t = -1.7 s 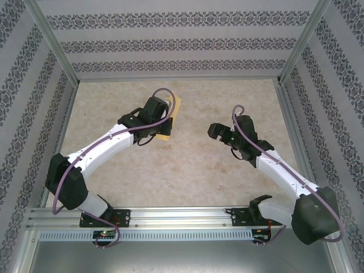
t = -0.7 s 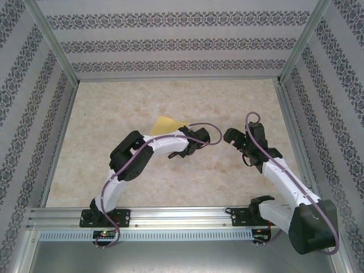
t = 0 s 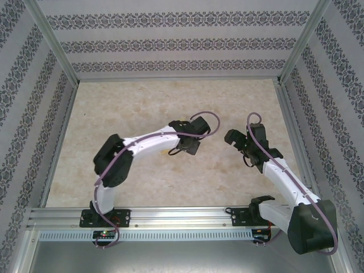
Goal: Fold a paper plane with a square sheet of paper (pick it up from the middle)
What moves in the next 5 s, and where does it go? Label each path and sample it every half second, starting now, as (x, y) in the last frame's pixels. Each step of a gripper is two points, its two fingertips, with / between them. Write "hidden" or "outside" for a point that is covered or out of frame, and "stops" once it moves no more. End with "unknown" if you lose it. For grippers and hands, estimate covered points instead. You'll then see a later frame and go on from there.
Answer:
yellow folded paper: (175, 136) (176, 138) (177, 139) (180, 145) (185, 154) (185, 154) (185, 154) (185, 154) (184, 153) stops
robot's left gripper: (181, 144)/(191, 148) (155, 140)/(168, 139) (132, 149)/(145, 143) (130, 150)/(147, 143) (138, 147)/(154, 141) (169, 147)/(175, 145) (181, 152)/(184, 150) (179, 152)/(183, 151) (179, 152)/(183, 151) (180, 152)/(183, 151) (178, 146)/(182, 145)
robot's right gripper: (229, 136)/(245, 146) (200, 131)/(211, 135) (162, 135)/(168, 136) (161, 144)/(166, 145) (170, 161)/(178, 161) (186, 154)/(197, 158) (193, 161)/(202, 165) (189, 164)/(197, 168) (188, 166)/(193, 169) (191, 163)/(191, 163) (186, 159)/(186, 159)

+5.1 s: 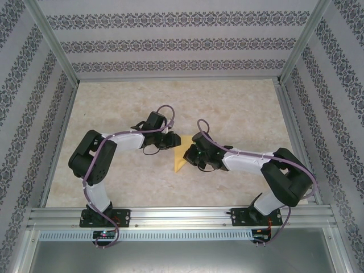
robot's left gripper: (177, 145)/(181, 144) (178, 148)/(180, 148) (178, 148)/(179, 148) (178, 148)/(179, 148) (178, 149)/(179, 148) (178, 149)/(179, 148) (178, 149)/(179, 148) (165, 135)/(169, 134) (160, 140)/(163, 138) (163, 145)/(165, 143) (175, 153)/(175, 153)
robot's right gripper: (185, 158)/(185, 158) (182, 156)/(182, 156) (181, 157)/(181, 157) (181, 158)/(181, 158) (180, 158)/(180, 158) (181, 158)/(181, 158) (181, 158)/(181, 158) (179, 157)/(181, 158) (175, 153)/(182, 158) (179, 156)/(181, 158) (181, 157)/(181, 158)

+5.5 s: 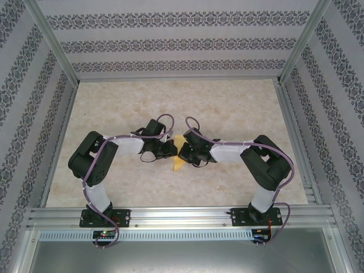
robot's right gripper: (181, 158)/(181, 158) (182, 157)/(182, 157) (185, 158)/(185, 158) (184, 157)/(184, 157) (190, 152)/(190, 153) (189, 149)/(189, 149) (183, 150)/(183, 150) (187, 150)/(187, 150) stops

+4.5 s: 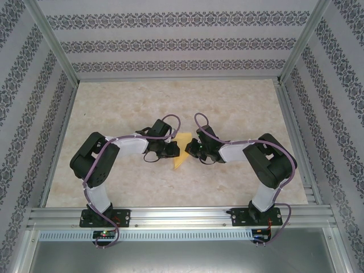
robot's right gripper: (187, 150)/(187, 150) (189, 150)/(189, 150) (197, 147)/(197, 148) (186, 155)/(186, 155) (179, 163)/(179, 163) (177, 161)/(177, 161) (175, 162)/(175, 162) (177, 167)/(177, 167) (186, 154)/(186, 154) (186, 153)/(187, 153) (189, 155)/(189, 155)

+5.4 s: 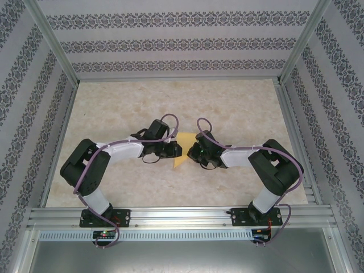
robot's left gripper: (180, 154)/(182, 154) (178, 160)/(179, 160) (177, 161)/(178, 161) (179, 159)/(181, 159) (177, 164)/(178, 163) (176, 165)/(177, 165) stops
robot's right gripper: (189, 155)/(189, 155) (189, 155)/(189, 155) (189, 155)/(189, 155) (189, 155)/(189, 155) (188, 155)/(188, 155) (188, 155)/(188, 155) (188, 156)/(188, 156) (188, 155)/(188, 156) (186, 154)/(186, 154) (179, 158)/(179, 158) (178, 160)/(178, 160)

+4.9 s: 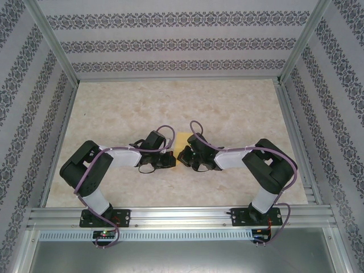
robot's left gripper: (175, 165)/(175, 165) (175, 165)/(175, 165) (175, 165)/(175, 165) (175, 165)/(175, 165) (175, 165)/(175, 165) (178, 156)/(178, 156) (180, 160)/(180, 160) (180, 162)/(180, 162) (173, 167)/(173, 167) (170, 167)/(170, 167) (173, 155)/(174, 155)
robot's right gripper: (178, 160)/(178, 160) (178, 161)/(178, 161) (184, 157)/(184, 157) (193, 150)/(193, 150) (186, 151)/(186, 152) (187, 154)/(187, 154) (187, 154)/(187, 154) (186, 154)/(186, 154) (185, 155)/(185, 155) (185, 154)/(185, 154) (188, 142)/(193, 145)

